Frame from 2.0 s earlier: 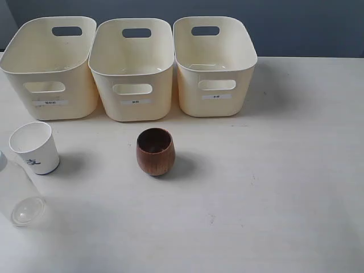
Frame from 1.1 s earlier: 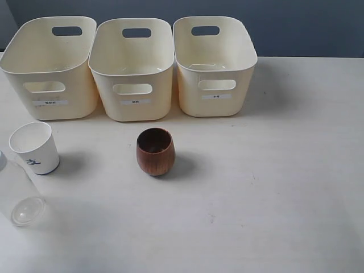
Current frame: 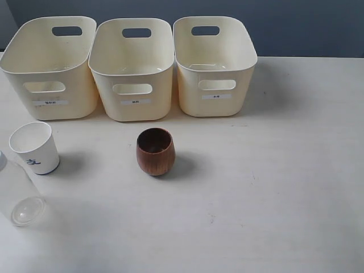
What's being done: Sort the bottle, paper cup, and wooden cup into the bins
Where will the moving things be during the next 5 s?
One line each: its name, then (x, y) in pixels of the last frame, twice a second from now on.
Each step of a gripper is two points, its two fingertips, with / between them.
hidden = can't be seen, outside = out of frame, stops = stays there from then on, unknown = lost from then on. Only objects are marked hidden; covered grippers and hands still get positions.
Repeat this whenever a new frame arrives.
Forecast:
brown wooden cup: (156, 151) (156, 151) (156, 151) (156, 151) (156, 151) (156, 151) (157, 138) (164, 71) (211, 24) (222, 40) (213, 69)
black robot gripper: outside outside (188, 76)/(184, 69) (157, 127)/(153, 119) (142, 165)/(136, 157) (144, 169)/(138, 160) (150, 169)/(148, 154) (159, 116)/(157, 99) (192, 62)/(195, 49) (199, 69)/(203, 59) (198, 73)/(207, 51)

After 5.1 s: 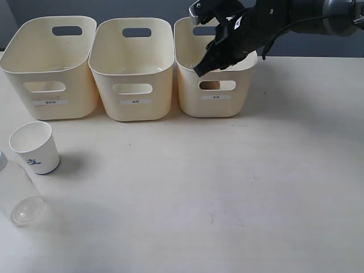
brown wooden cup: (211, 75) (208, 61) (205, 68) hidden hidden hidden (205, 68) stops
black robot gripper: (197, 73)/(208, 48) (155, 57)/(158, 29) (81, 112)/(74, 78) (46, 172)/(25, 153) (38, 179)/(12, 162) (29, 180)/(3, 164) (20, 173)/(0, 155) (14, 177)/(0, 161) (8, 167)/(0, 151) (10, 182)/(0, 166) (14, 190)/(0, 175)

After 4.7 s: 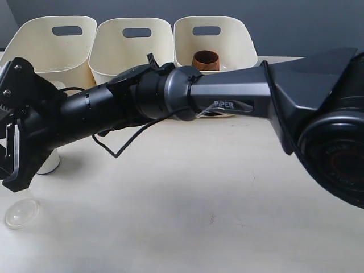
clear plastic bottle with white cap: (11, 194) (11, 194) (11, 194) (11, 193) (10, 191) (11, 178) (15, 118) (19, 58) (36, 19) (56, 13) (67, 35)
black robot gripper: (13, 189)/(0, 174) (15, 190)/(0, 176) (17, 192)/(0, 178) (19, 193)/(0, 178) (14, 186)/(1, 165) (14, 174)/(2, 153) (15, 114)/(4, 92) (16, 55)/(7, 32) (30, 18)/(24, 4) (49, 13)/(46, 3) (61, 33)/(56, 11)

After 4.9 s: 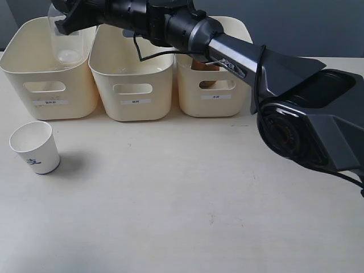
clear plastic bottle with white cap: (67, 33) (70, 43) (65, 50) (59, 56) (60, 63) (57, 67) (57, 67) (57, 67) hidden hidden (58, 68)
white paper cup with blue logo: (35, 148) (35, 148) (35, 148) (35, 148) (35, 148) (35, 148) (35, 148) (35, 148) (51, 121) (67, 95) (109, 51)
black robot gripper: (60, 31)/(56, 8) (65, 44)/(58, 22) (65, 52)/(56, 33) (65, 56)/(53, 42) (68, 64)/(50, 58) (74, 115)/(51, 114) (77, 144)/(58, 137) (69, 156)/(47, 148) (77, 142)/(60, 130) (84, 129)/(73, 111) (106, 77)/(105, 61)

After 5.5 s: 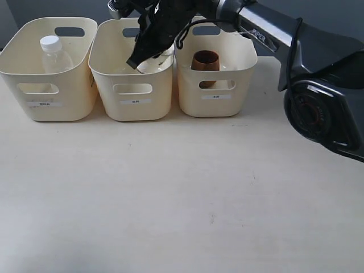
white paper cup with blue logo: (155, 55) (152, 67) (148, 78) (147, 82) stops
black robot gripper: (131, 65)/(140, 53) (139, 40)/(138, 31) (148, 14)/(135, 9) (205, 51)/(191, 37) (296, 130)/(286, 98) (295, 138)/(276, 111) (332, 115)/(292, 85) outside outside outside outside

